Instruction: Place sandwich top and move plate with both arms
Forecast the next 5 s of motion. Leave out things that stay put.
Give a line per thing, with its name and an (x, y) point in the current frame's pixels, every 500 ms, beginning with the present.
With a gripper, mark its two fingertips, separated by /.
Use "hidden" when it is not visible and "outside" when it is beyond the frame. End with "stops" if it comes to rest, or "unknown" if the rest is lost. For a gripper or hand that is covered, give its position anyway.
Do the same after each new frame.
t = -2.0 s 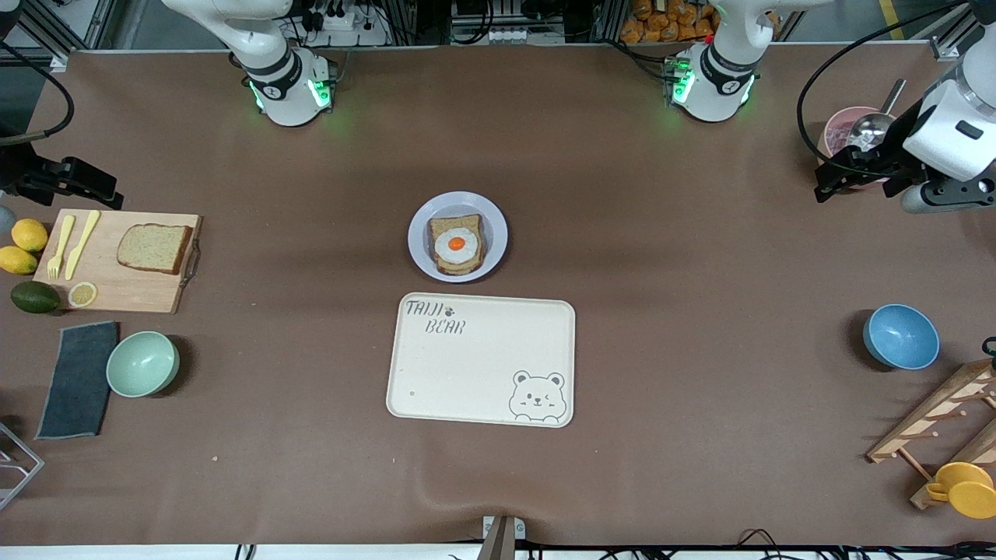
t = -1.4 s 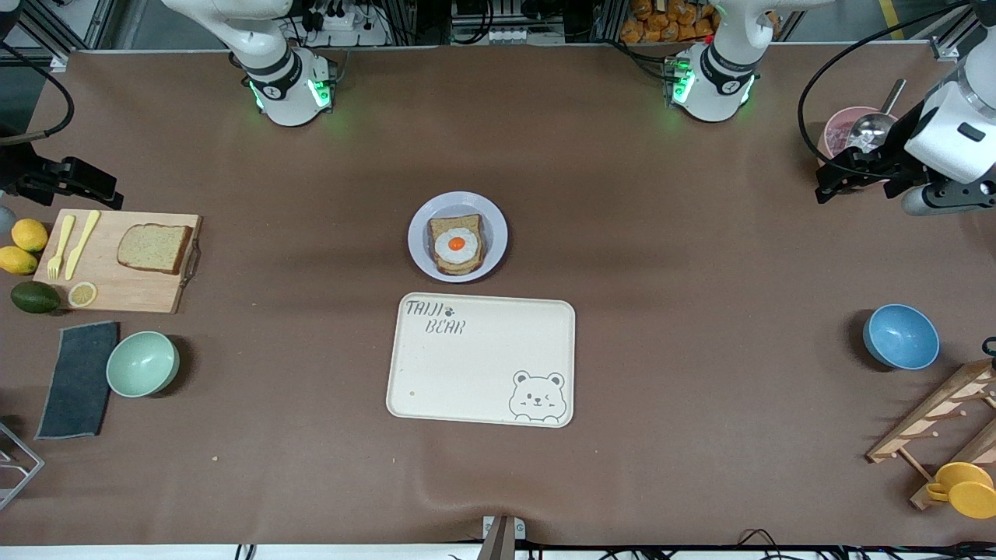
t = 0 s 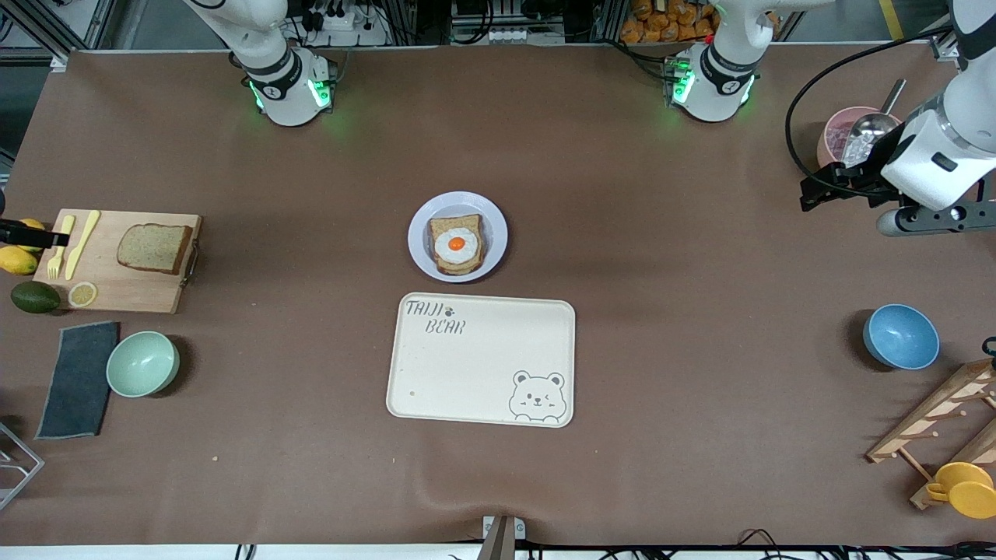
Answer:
top bread slice: (154, 247) (154, 247) (154, 247) (154, 247) (154, 247) (154, 247) (154, 248) (140, 252) (130, 262) (161, 269) (255, 264)
robot's left gripper: (804, 207)/(865, 203) (780, 198)/(838, 198) (763, 195)/(821, 195) (760, 194)/(818, 195) (766, 184)/(825, 185) (779, 179)/(838, 180) (777, 180)/(836, 180) (774, 180)/(834, 180) (772, 179)/(831, 180) (771, 179)/(830, 180) (763, 187)/(821, 188)
robot's right gripper: (22, 227)/(66, 239) (59, 231)/(97, 241) (82, 237)/(118, 242) (102, 236)/(134, 240) (112, 239)/(141, 243) (123, 241)/(134, 242) (123, 242)/(124, 243) (104, 240)/(106, 241) (82, 251)/(84, 251) (108, 265)/(110, 264) (210, 273)/(211, 272)

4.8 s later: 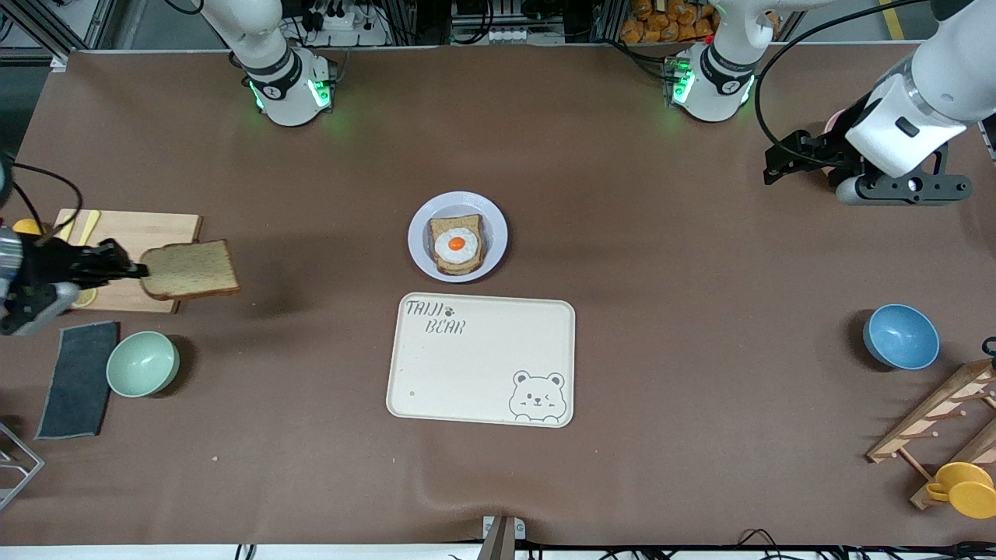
top bread slice: (190, 271) (324, 258) (403, 250) (436, 238) (454, 233) stops
robot's left gripper: (767, 181)/(826, 182) (760, 191)/(818, 193) (758, 190)/(816, 192) (759, 191)/(817, 192) (759, 191)/(817, 192) (752, 194)/(808, 196) (699, 223)/(749, 227) (644, 231)/(685, 232) (585, 232)/(618, 229) (551, 235)/(581, 231) (538, 236)/(561, 238)
robot's right gripper: (147, 272)/(148, 271) (287, 272)/(288, 270) (376, 272)/(376, 270) (433, 247)/(433, 245) (442, 246)/(442, 244) (446, 256)/(446, 254) (450, 259)/(450, 257) (447, 277)/(443, 247) (416, 301)/(414, 256) (288, 346)/(301, 299) (168, 377)/(201, 335)

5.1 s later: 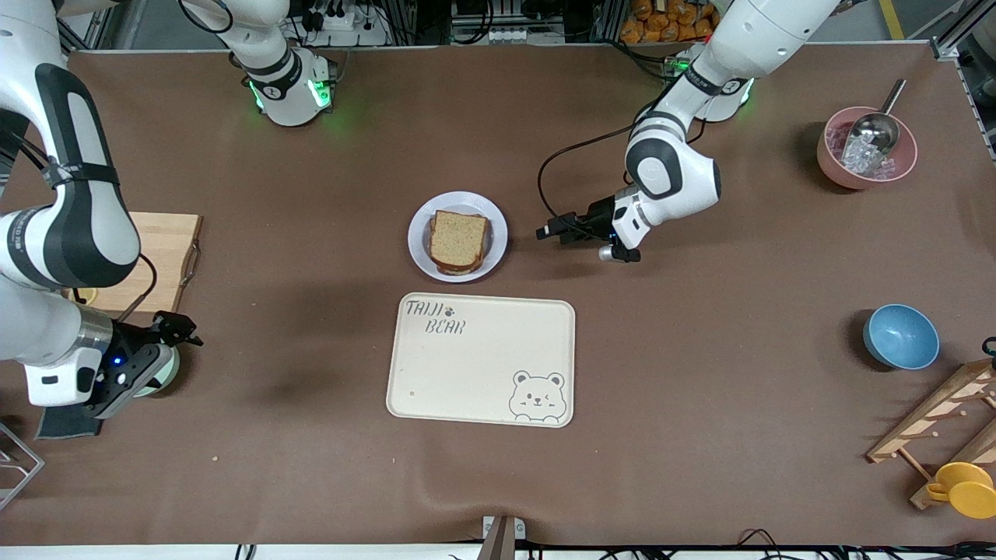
robot's left gripper: (538, 237)/(560, 241) (529, 240)/(547, 243) (532, 240)/(544, 250) (523, 242)/(533, 254) (512, 241)/(519, 252) (505, 240)/(512, 251) (500, 238)/(506, 247) (498, 236)/(504, 245) stops
robot's right gripper: (158, 382)/(197, 343) (143, 384)/(196, 369) (150, 360)/(200, 362) (163, 340)/(208, 346) (166, 297)/(212, 303) (123, 249)/(178, 257) (94, 226)/(151, 234) (24, 193)/(82, 202) (21, 189)/(81, 196) (13, 189)/(77, 192) (4, 190)/(70, 187)

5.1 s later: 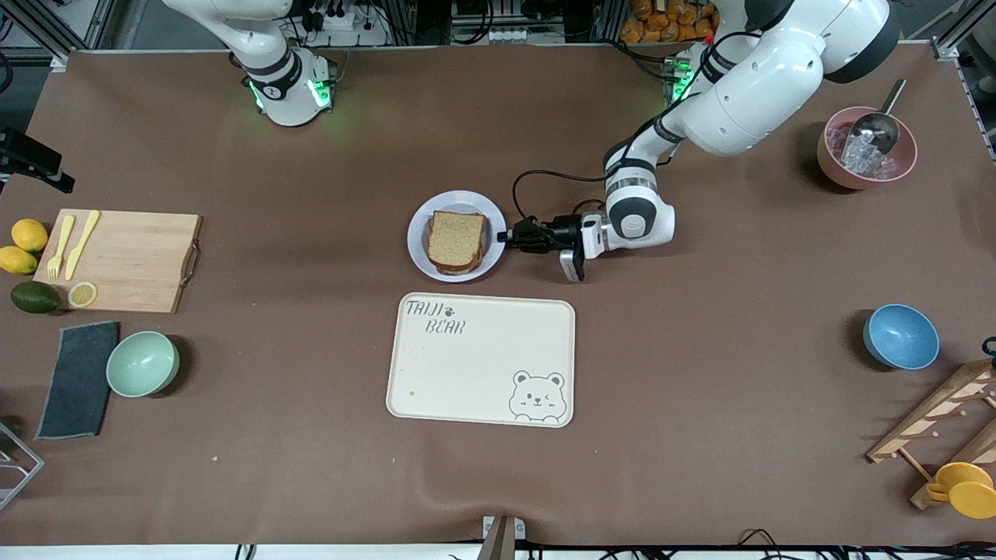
top bread slice: (456, 238) (457, 238) (458, 242) (462, 243) (472, 251) (487, 270) (501, 288) (514, 309) (523, 333) (525, 348) (526, 360)
pale round plate: (456, 236) (456, 235) (457, 235) (460, 236) (469, 244) (482, 261) (496, 278) (508, 298) (517, 319) (518, 334) (518, 346)
bottom bread slice: (456, 244) (454, 243) (455, 243) (459, 243) (467, 251) (481, 268) (494, 285) (506, 304) (515, 327) (517, 341) (518, 352)
robot's left gripper: (497, 238)/(499, 241) (498, 239)/(499, 241) (498, 239)/(499, 241) (503, 240)/(504, 241) (509, 242)/(510, 243) (518, 250)/(519, 251) (545, 273)/(546, 273) (560, 298)/(561, 298) (564, 320)/(565, 321) (567, 339)/(567, 340) (564, 344)/(564, 345)
robot's right gripper: (4, 190)/(69, 187) outside/(58, 185) outside/(54, 184) outside/(54, 183) outside/(54, 183) outside/(54, 183) outside/(42, 182) outside/(41, 180) (36, 186)/(99, 179) (47, 188)/(108, 181) (49, 188)/(110, 181)

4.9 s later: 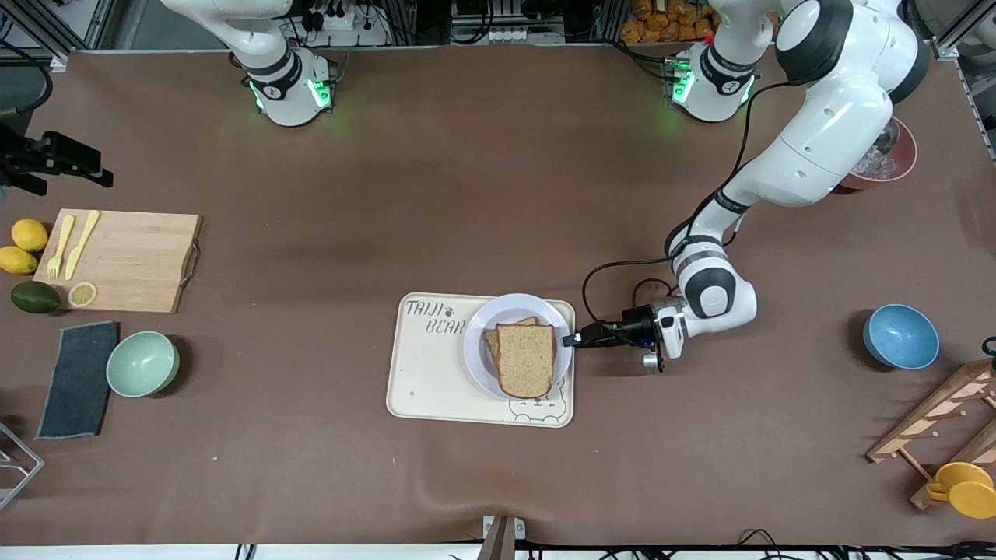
robot's left gripper: (564, 344)/(565, 344) (565, 345)/(566, 346) (565, 345)/(568, 347) (571, 343)/(574, 345) (584, 336)/(587, 337) (618, 326)/(621, 327) (650, 315)/(655, 314) (719, 295)/(730, 293) (781, 268)/(809, 265) (825, 239)/(884, 230) (857, 214)/(921, 207)
robot's right gripper: (48, 188)/(110, 181) (57, 182)/(117, 174) (67, 181)/(125, 173) (71, 181)/(130, 173) (58, 178)/(120, 176) (44, 183)/(107, 183) (48, 184)/(111, 183) (53, 185)/(115, 184) (51, 186)/(114, 184) (29, 185)/(91, 180) (38, 187)/(101, 182)

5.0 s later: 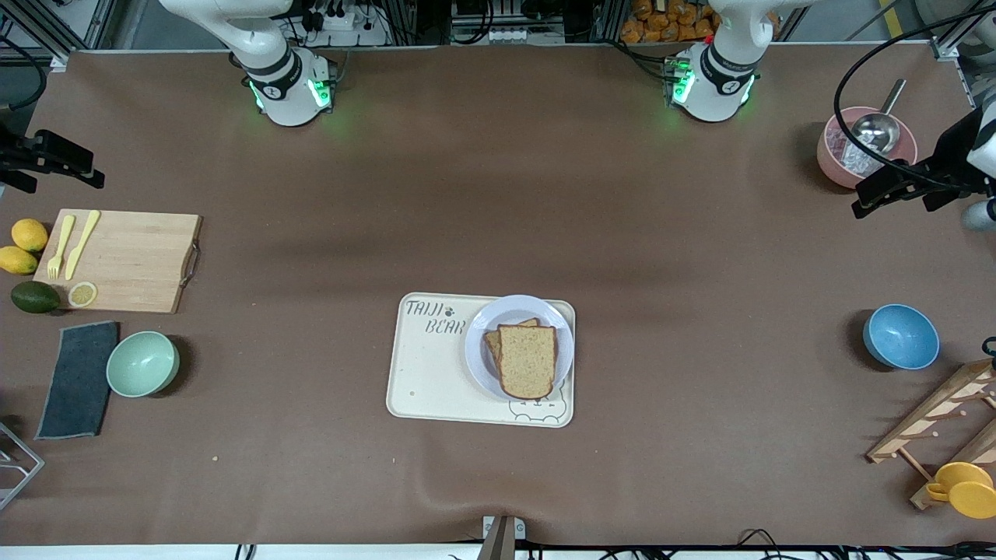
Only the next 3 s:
robot's left gripper: (857, 214)/(922, 207) (832, 212)/(897, 208) (815, 198)/(879, 195) (821, 197)/(886, 194) (829, 199)/(894, 195) stops

